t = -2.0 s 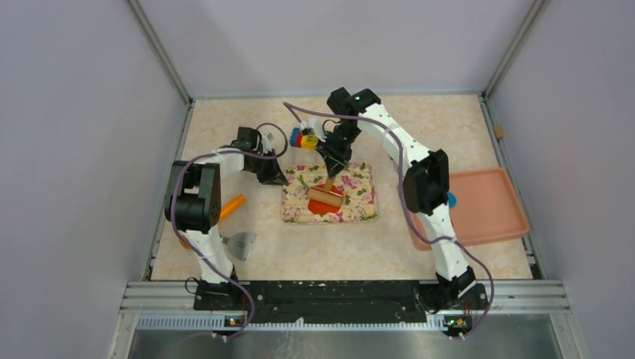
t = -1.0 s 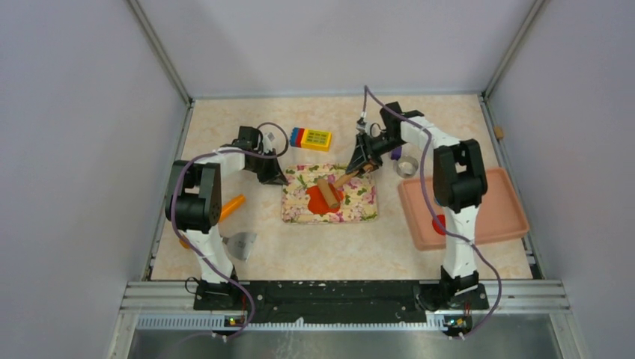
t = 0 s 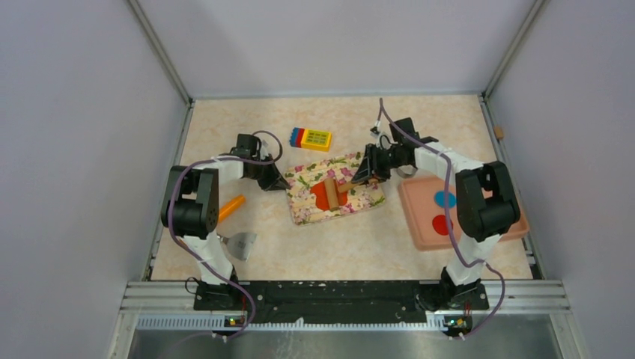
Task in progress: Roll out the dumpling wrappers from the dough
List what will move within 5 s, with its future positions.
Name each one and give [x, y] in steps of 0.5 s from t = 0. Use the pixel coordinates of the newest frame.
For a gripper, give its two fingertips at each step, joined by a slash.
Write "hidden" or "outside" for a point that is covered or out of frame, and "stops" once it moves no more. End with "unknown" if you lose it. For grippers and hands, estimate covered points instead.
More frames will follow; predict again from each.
wooden dough roller: [351, 188] [332, 195] [320, 195] [342, 185] [360, 183] [375, 175] [337, 182] hidden [345, 185] [343, 186] [340, 187]
robot's right gripper: [353, 182]/[358, 184] [334, 188]/[340, 188] [318, 190]/[322, 190] [344, 176]/[348, 177] [361, 178]/[366, 181] [375, 168]/[381, 169] [338, 183]/[340, 175] [343, 189]/[342, 180] [357, 158]/[363, 157] [350, 178]/[355, 180] [348, 181]/[353, 183]

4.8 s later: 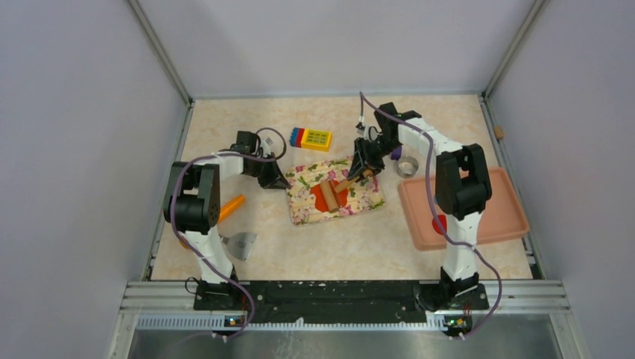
wooden dough roller: [343, 186] [332, 188] [329, 187] [346, 183] [353, 183] [360, 183] [375, 183] [381, 180] [377, 174] [375, 179] [375, 184]
pink tray: [463, 208] [463, 208] [463, 208] [463, 208] [463, 208] [463, 208] [476, 212] [486, 215] stops
blue dough disc: hidden hidden hidden [446, 199] [446, 199] [446, 199] hidden hidden hidden [467, 204] [467, 204]
red dough disc: [443, 225] [443, 225] [443, 225] [443, 225] [443, 225] [443, 225] [453, 227] [462, 229] stops
robot's left gripper: [290, 187]/[290, 187] [290, 186]/[290, 186] [290, 186]/[290, 186] [290, 186]/[290, 186] [291, 185]/[291, 185] [292, 185]/[292, 185] [292, 185]/[292, 185] [292, 185]/[292, 185] [286, 180]/[293, 177] [342, 169]/[346, 182] [372, 174]/[374, 189]
robot's right gripper: [349, 180]/[355, 182] [330, 186]/[335, 187] [331, 176]/[336, 176] [354, 177]/[360, 176] [365, 177]/[372, 177] [374, 177]/[382, 178] [387, 178]/[398, 178] [407, 180]/[411, 179] [400, 163]/[405, 162] [394, 169]/[398, 168] [391, 175]/[396, 175]

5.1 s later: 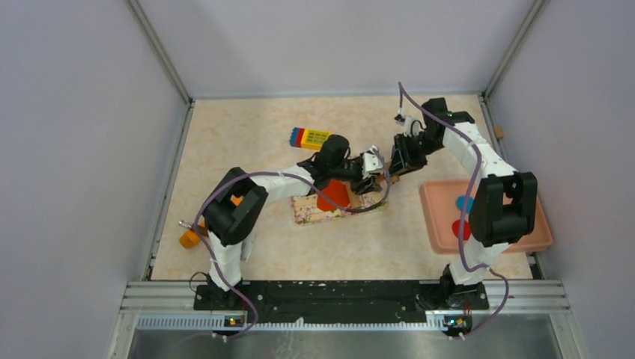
wooden dough roller: [375, 185] [357, 175] [280, 171] [258, 196] stops
metal ring cutter: [415, 158] [415, 158] [415, 158] [415, 158] [415, 158] [412, 157] [387, 143] [349, 142] [339, 144] [336, 163] [335, 179]
robot's left gripper: [380, 175]/[381, 188] [377, 170]/[377, 173] [290, 154]/[294, 155] [258, 187]/[262, 187] [259, 186]/[269, 184] [256, 163]/[267, 161] [282, 145]/[291, 144] [322, 132]/[331, 132] [329, 141]/[334, 140] [328, 159]/[328, 159] [326, 179]/[326, 179]
robot's right gripper: [391, 175]/[395, 175] [397, 157]/[407, 159] [426, 139]/[443, 141] [427, 149]/[442, 151] [423, 154]/[433, 156] [423, 156]/[424, 156] [401, 141]/[401, 141] [358, 139]/[359, 139] [349, 141]/[349, 141] [346, 158]/[347, 158] [344, 181]/[344, 181]

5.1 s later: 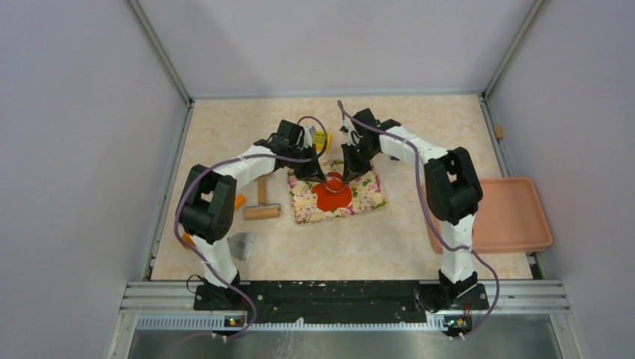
robot's left gripper: [326, 180]/[326, 180] [325, 186]/[325, 186] [324, 192]/[324, 192] [324, 191]/[324, 191] [323, 191]/[323, 191] [325, 191]/[325, 191] [325, 192]/[325, 192] [326, 188]/[326, 188] [311, 183]/[318, 184] [326, 190]/[331, 202] [332, 195]/[332, 207]
robot's right gripper: [344, 182]/[344, 182] [343, 189]/[344, 189] [343, 193]/[344, 193] [343, 193]/[343, 193] [343, 192]/[344, 192] [343, 193]/[344, 193] [343, 194]/[344, 194] [343, 193]/[344, 192] [343, 190]/[346, 190] [341, 161]/[347, 155] [335, 177]/[338, 170]

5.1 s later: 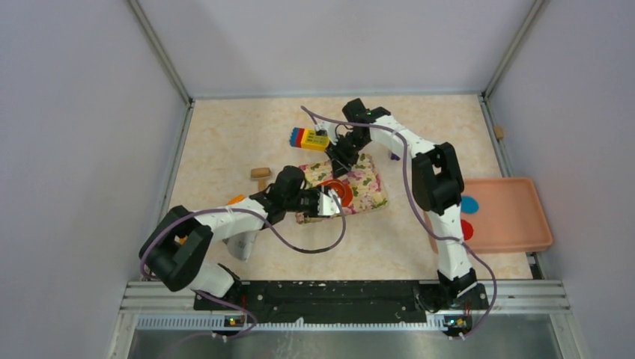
robot's right gripper: [334, 177]/[337, 170] [335, 180]/[337, 173] [335, 184]/[336, 178] [335, 184]/[335, 183] [335, 184]/[335, 184] [337, 186]/[337, 186] [341, 189]/[341, 189] [343, 189]/[343, 189] stops

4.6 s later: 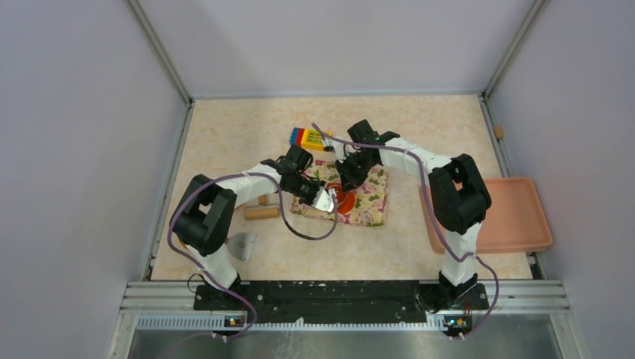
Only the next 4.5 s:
metal ring cutter: [337, 195] [337, 195] [339, 195] [339, 195] hidden hidden hidden [284, 168] stops
robot's left gripper: [328, 202]/[328, 202] [329, 204]/[329, 204] [334, 207]/[334, 207] [339, 209]/[339, 209] [338, 210]/[338, 210] [337, 199]/[337, 199] [326, 171]/[326, 171] [293, 165]/[293, 165] [290, 168]/[296, 173] [299, 166]/[308, 169]
robot's right gripper: [346, 191]/[346, 191] [346, 192]/[347, 192] [345, 191]/[345, 190] [344, 190]/[344, 189] [344, 175]/[347, 172] [372, 173]/[376, 171] [390, 176]/[395, 173] [393, 178]/[399, 175] [390, 186]/[397, 178] [362, 212]/[373, 190]

